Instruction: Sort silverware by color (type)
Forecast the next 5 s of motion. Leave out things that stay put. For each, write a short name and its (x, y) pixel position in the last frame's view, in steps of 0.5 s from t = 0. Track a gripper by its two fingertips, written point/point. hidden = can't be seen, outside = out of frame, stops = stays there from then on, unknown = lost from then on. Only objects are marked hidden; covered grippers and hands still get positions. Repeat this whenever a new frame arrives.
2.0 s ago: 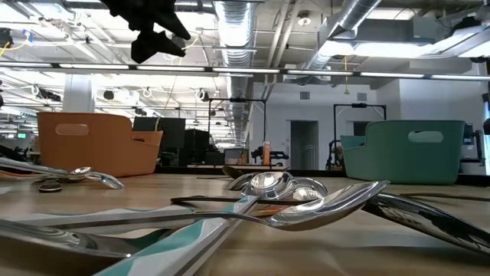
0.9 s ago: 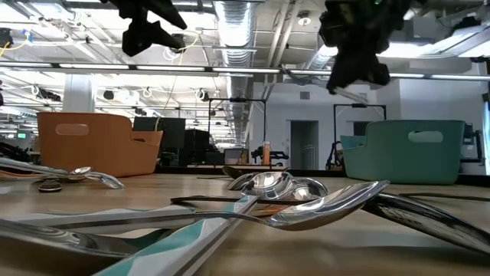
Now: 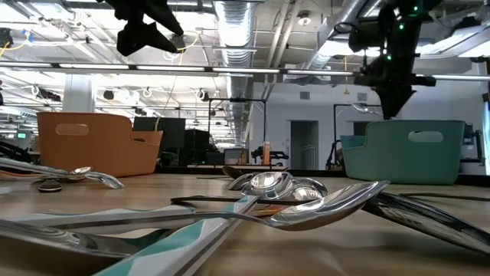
robot's left gripper: (176, 50)/(182, 35) (176, 51)/(182, 36) (177, 50)/(183, 35) (188, 39)/(194, 23) (186, 38)/(192, 21) (180, 32)/(186, 13) (184, 25)/(192, 6) (184, 27)/(191, 8) (186, 34)/(193, 19) (204, 17)/(209, 2) (211, 2)/outside
robot's right gripper: (387, 119)/(390, 119) (381, 121)/(395, 120) (347, 102)/(359, 107) (294, 51)/(303, 67) (290, 116)/(302, 126) (278, 134)/(290, 141) (285, 158)/(295, 163) (276, 173)/(285, 178) (270, 151)/(271, 152) (235, 46)/(235, 46) (231, 15)/(231, 15)

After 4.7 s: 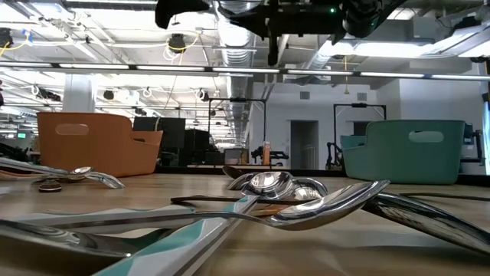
black spoon: (250, 174) (250, 174) (250, 174) (250, 174) (250, 174) (250, 174) (250, 174) (250, 175) (251, 176) (257, 160) (266, 133)
robot's left gripper: (210, 4)/outside outside outside outside (215, 6)/(215, 6) (175, 54)/(175, 54) (177, 57)/(179, 56) (184, 57)/(188, 53) (180, 60)/(184, 56) stops
robot's right gripper: (232, 19)/(232, 20) (230, 16)/(230, 17) (229, 12)/(229, 13) (230, 9)/(230, 10) (235, 23)/(236, 29) (241, 50)/(243, 57) (268, 111)/(273, 116) (249, 146)/(252, 146) (226, 170)/(228, 167) (232, 177)/(233, 176) (234, 117)/(234, 117)

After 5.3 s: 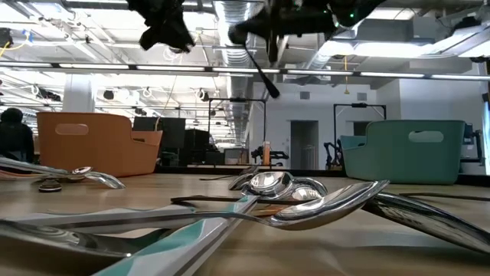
black spoon: (251, 59) (245, 18) (245, 13) (246, 10) (223, 18) (153, 73) (109, 110) (98, 120) hidden hidden hidden
robot's left gripper: (191, 50)/(195, 45) outside outside outside outside (152, 71)/(153, 71) (118, 113)/(118, 113) (107, 118)/(115, 119) (146, 76)/(155, 72) (187, 44)/(192, 36) (196, 60)/(201, 52)
robot's right gripper: (236, 27)/(236, 27) outside outside outside outside outside outside outside outside/(235, 1) (256, 82)/(261, 89) (294, 117)/(302, 122)

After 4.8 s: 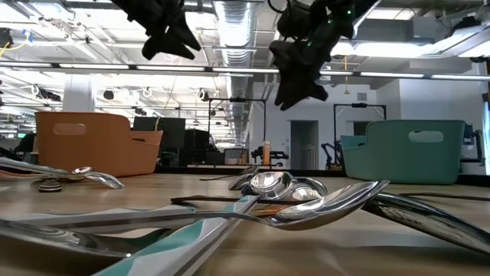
shiny silver spoon: (300, 189) (303, 189) (305, 188) (308, 188) (320, 156) (342, 110) (378, 125) hidden hidden hidden hidden
robot's left gripper: (195, 57)/(200, 50) (195, 60)/(200, 53) (198, 58)/(201, 52) (190, 65)/(193, 60) (177, 76)/(179, 72) (178, 74)/(181, 70) (187, 63)/(190, 56) (199, 43)/(202, 32) (223, 22)/(226, 6) (225, 5)/outside outside
robot's right gripper: (276, 105)/(282, 111) (303, 138)/(314, 143) (280, 156)/(303, 165) (295, 188)/(311, 190) (301, 160)/(302, 160) (328, 109)/(330, 110) (373, 121)/(375, 121) (383, 135)/(399, 131) (344, 85)/(359, 93) (362, 84)/(377, 98) (467, 136)/(484, 145)

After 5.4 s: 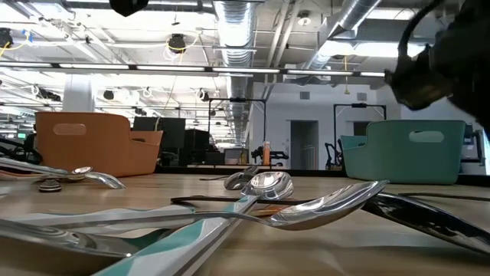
dark metal spoon: hidden hidden (368, 107) (295, 29) hidden hidden hidden (223, 43) (142, 95) (117, 115) hidden
robot's left gripper: outside outside outside outside outside outside outside (225, 36)/(225, 36) (149, 83)/(149, 83) (116, 108)/(120, 107) (148, 87)/(158, 81)
robot's right gripper: outside outside (364, 117)/(365, 118) outside outside outside outside (253, 42)/(255, 50) (256, 101)/(263, 110) (254, 121)/(261, 131) (258, 124)/(254, 126)

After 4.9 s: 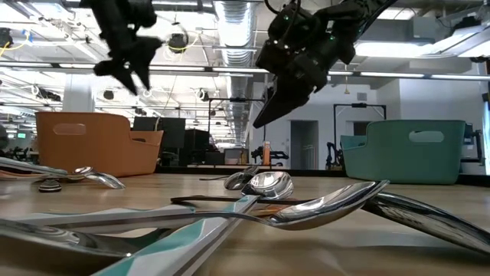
glossy black spoon: (253, 181) (254, 180) (255, 179) (257, 177) (257, 129) (237, 42) (231, 6) (229, 6) (197, 37) (131, 69) (98, 89)
robot's left gripper: (138, 95)/(149, 90) (149, 73)/(160, 65) (142, 69)/(154, 61) (144, 73)/(155, 66) (163, 68)/(171, 60) (199, 34)/(204, 24) outside outside (187, 18)/(187, 18) (131, 51)/(131, 51) (109, 76)/(109, 76)
robot's right gripper: (259, 124)/(256, 128) (256, 144)/(251, 144) (259, 185)/(248, 181) (268, 190)/(267, 190) (252, 131)/(252, 132) (234, 23)/(234, 24) outside outside/(230, 1) (227, 32)/(227, 46) (237, 88)/(242, 99) (244, 101)/(251, 110)

